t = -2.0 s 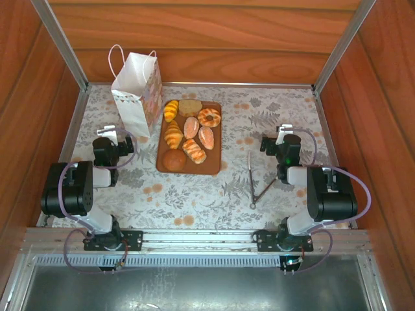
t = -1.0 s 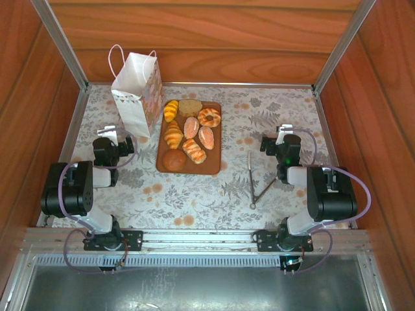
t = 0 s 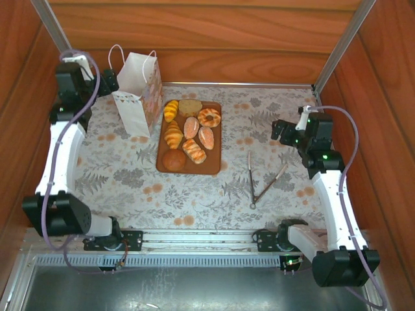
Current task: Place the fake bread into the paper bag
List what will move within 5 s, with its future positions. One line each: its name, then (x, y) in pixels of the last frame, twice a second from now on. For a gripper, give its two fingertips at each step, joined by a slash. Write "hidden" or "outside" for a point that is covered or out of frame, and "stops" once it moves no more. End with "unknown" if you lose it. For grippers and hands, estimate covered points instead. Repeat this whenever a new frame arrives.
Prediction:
white paper bag: (137, 95) (137, 95) (138, 93) (134, 91) (132, 96) (129, 104) (128, 117) (128, 126) (128, 129) (129, 133) (129, 136)
metal tongs with white tips: (261, 180) (261, 180) (261, 180) (261, 180) (260, 180) (258, 179) (259, 163) (255, 150) (239, 144) (227, 143) (224, 145)
robot's left gripper: (92, 78)/(114, 72) (113, 82)/(124, 79) (119, 78)/(119, 78) (119, 78)/(119, 78) (113, 82)/(114, 82) (111, 91)/(112, 91) (108, 108)/(108, 108) (107, 119)/(107, 119) (108, 124)/(108, 124) (108, 128)/(108, 128) (109, 128)/(109, 128)
robot's right gripper: (274, 123)/(297, 129) (264, 160)/(285, 168) (257, 180)/(278, 189) (253, 185)/(275, 194) (248, 184)/(270, 192) (250, 185)/(264, 189) (252, 167)/(264, 169) (253, 158)/(265, 155) (238, 153)/(249, 149) (225, 150)/(235, 148) (221, 150)/(227, 149)

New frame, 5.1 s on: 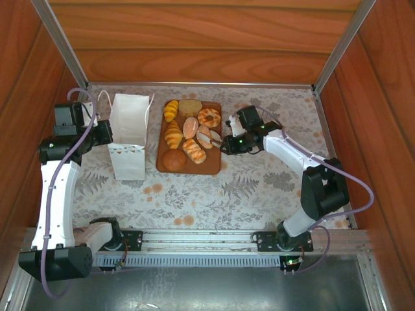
white paper bag: (129, 137) (129, 135) (130, 134) (130, 134) (130, 133) (130, 132) (132, 132) (132, 132) (134, 132) stops
metal tongs with white tips: (224, 145) (229, 136) (225, 102) (185, 93) (158, 107) (161, 112) (163, 117) (166, 104) (211, 93) (216, 120) (220, 147)
sugared oval bread: (204, 137) (207, 124) (200, 78) (150, 66) (125, 87) (133, 97) (139, 121) hidden hidden hidden hidden
robot's left gripper: (110, 128)/(110, 128) (110, 126)/(110, 126) (111, 125)/(111, 125) (113, 124)/(113, 124) (112, 122)/(113, 122) (112, 122)/(113, 122) (113, 122)/(113, 122) (113, 123)/(114, 123) (115, 123)/(115, 123) (117, 121)/(117, 121) (117, 120)/(118, 120)
robot's right gripper: (220, 150)/(227, 149) (226, 143)/(232, 142) (226, 112)/(232, 110) (184, 102)/(190, 98) (164, 116)/(169, 112) (166, 121)/(172, 117) (165, 126)/(174, 120) (166, 118)/(175, 111) (213, 104)/(223, 99) (228, 154)/(237, 148) (227, 170)/(235, 163)

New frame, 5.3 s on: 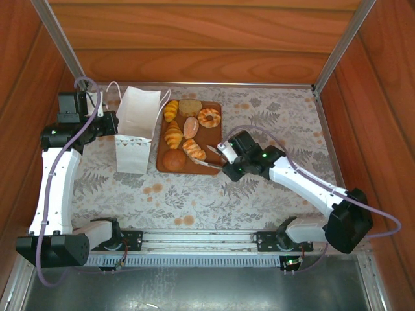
metal tongs with white tips: (222, 163) (219, 165) (218, 164) (224, 140) (199, 123) (186, 114) (194, 116) (201, 118) (204, 127) (201, 146) (198, 166)
striped rectangular pastry: (194, 151) (194, 150) (193, 149) (198, 115) (169, 94) (150, 88) (146, 105) (141, 122) (138, 132) (137, 130) (135, 129)
robot's left gripper: (118, 120)/(118, 120) (118, 120)/(118, 120) (118, 120)/(118, 120) (118, 120)/(118, 120) (123, 117)/(123, 117) (125, 116)/(126, 116) (125, 114)/(126, 114) (125, 115)/(125, 115) (121, 116)/(121, 116) stops
robot's right gripper: (224, 171)/(231, 164) (220, 173)/(228, 167) (221, 170)/(226, 166) (230, 150)/(235, 146) (214, 123)/(220, 119) (186, 130)/(191, 127) (184, 137)/(193, 131) (188, 129)/(198, 122) (216, 146)/(227, 139) (212, 179)/(221, 172) (201, 180)/(210, 172)

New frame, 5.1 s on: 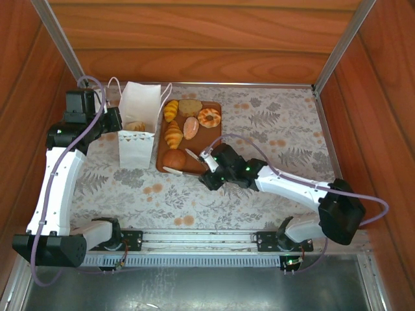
metal tongs with white tips: (197, 170) (196, 169) (204, 158) (207, 121) (176, 115) (175, 111) (182, 109) (210, 103) (215, 130) (209, 137) (208, 139)
round brown bun: (174, 160) (174, 159) (182, 143) (181, 89) (150, 89) hidden hidden hidden hidden hidden hidden
robot's right gripper: (200, 180)/(209, 172) (197, 179)/(205, 172) (209, 169)/(215, 164) (213, 132)/(221, 127) (179, 122)/(186, 117) (175, 133)/(184, 128) (174, 129)/(185, 121) (214, 115)/(228, 110) (212, 140)/(223, 140) (205, 144)/(215, 145) (203, 147)/(210, 148)

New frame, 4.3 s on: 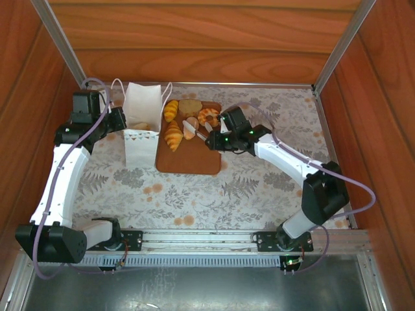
metal tongs with white tips: (210, 137) (208, 139) (209, 137) (219, 122) (223, 106) (187, 101) (169, 117) (169, 116) (196, 103) (217, 109) (214, 141)
sugared oval bread: (191, 128) (190, 127) (192, 122) (202, 98) (202, 70) (158, 66) (144, 98) (150, 124) stops
robot's right gripper: (206, 142)/(217, 143) (203, 146)/(212, 147) (204, 143)/(210, 144) (219, 132)/(225, 131) (232, 114)/(239, 113) (189, 113)/(195, 109) (175, 127)/(180, 124) (173, 126)/(183, 121) (184, 114)/(194, 109) (223, 123)/(234, 120) (212, 150)/(222, 147)

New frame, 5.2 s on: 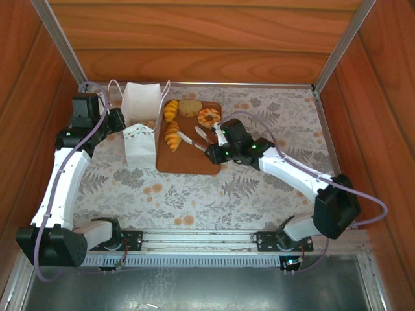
metal tongs with white tips: (206, 146) (196, 146) (197, 142) (205, 129) (200, 102) (165, 109) (165, 116) (191, 100) (235, 104) (234, 111) (229, 117)
large croissant: (173, 135) (173, 135) (177, 127) (182, 107) (173, 72) (136, 83) hidden hidden hidden hidden hidden
robot's right gripper: (206, 153)/(215, 151) (194, 152)/(203, 149) (192, 153)/(198, 150) (209, 138)/(216, 135) (208, 110)/(214, 107) (172, 122)/(178, 118) (173, 132)/(182, 124) (187, 114)/(198, 105) (234, 113)/(244, 110) (231, 120)/(240, 118) (228, 124)/(236, 121)

